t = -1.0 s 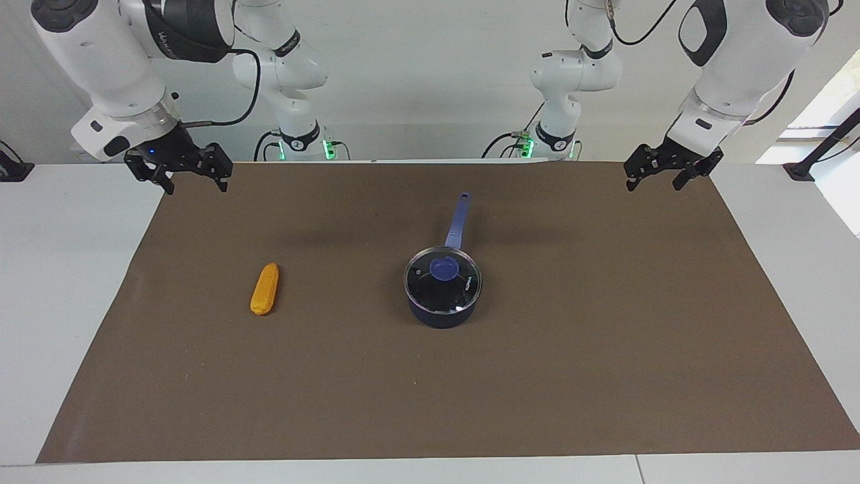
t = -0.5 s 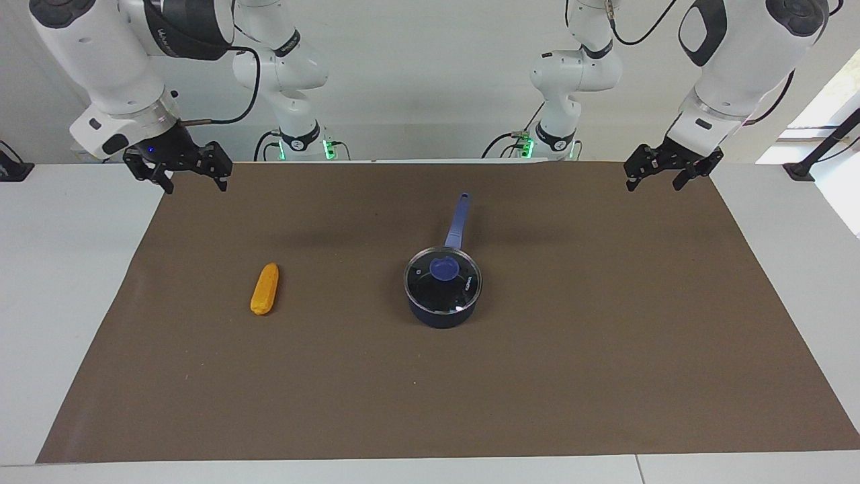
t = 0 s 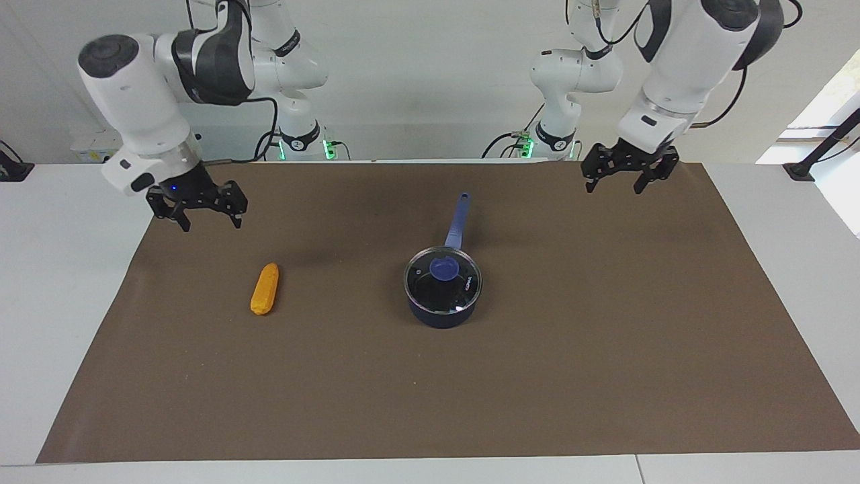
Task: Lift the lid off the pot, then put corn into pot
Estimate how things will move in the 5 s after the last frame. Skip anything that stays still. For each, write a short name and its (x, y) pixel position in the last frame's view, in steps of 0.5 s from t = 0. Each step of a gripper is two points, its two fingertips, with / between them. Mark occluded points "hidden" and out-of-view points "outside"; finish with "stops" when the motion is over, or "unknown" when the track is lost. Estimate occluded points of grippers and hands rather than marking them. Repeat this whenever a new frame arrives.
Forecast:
yellow corn cob: (265, 289) (265, 289) (265, 289) (265, 289) (265, 289) (266, 290) (269, 287) (282, 274) (297, 259) stops
robot's left gripper: (590, 189)/(634, 190) (478, 235)/(522, 240) (439, 265)/(481, 270) (424, 267)/(465, 271) (424, 274)/(464, 276) (424, 276)/(464, 278) (423, 274)/(463, 275) stops
robot's right gripper: (189, 228)/(237, 226) (243, 286)/(283, 285) (245, 296)/(283, 296) (244, 297)/(280, 297) (249, 296)/(280, 296) (257, 298)/(276, 297) (260, 296)/(277, 295) (273, 272)/(293, 270) (294, 258)/(314, 255) stops

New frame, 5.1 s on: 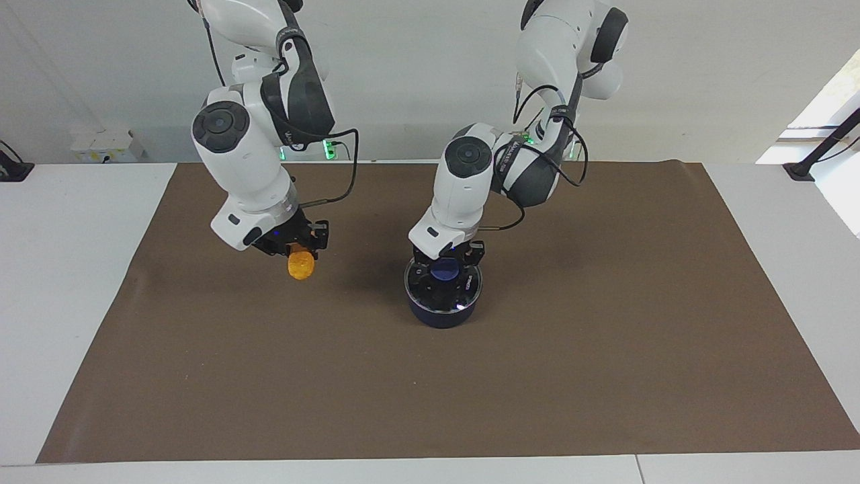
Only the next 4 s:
yellow corn cob: (300, 258) (300, 259) (359, 269) (443, 291) (450, 287) (446, 292) (438, 293) stops
glass lid with blue knob: (442, 278) (442, 275) (512, 266) (635, 273) (638, 278) (634, 279) stops
robot's left gripper: (429, 271)/(457, 272) (429, 267)/(457, 268) (492, 254)/(522, 253) (632, 264)/(659, 266) (633, 271)/(658, 272) (628, 271)/(652, 272) (643, 259)/(682, 262) (666, 211)/(710, 212) (650, 182)/(693, 181)
robot's right gripper: (294, 259)/(315, 257) (294, 260)/(315, 258) (344, 269)/(364, 267) (435, 298)/(453, 296) (442, 291)/(459, 290) (416, 278)/(456, 277) (273, 247)/(321, 249) (190, 206)/(240, 208) (179, 218)/(226, 219)

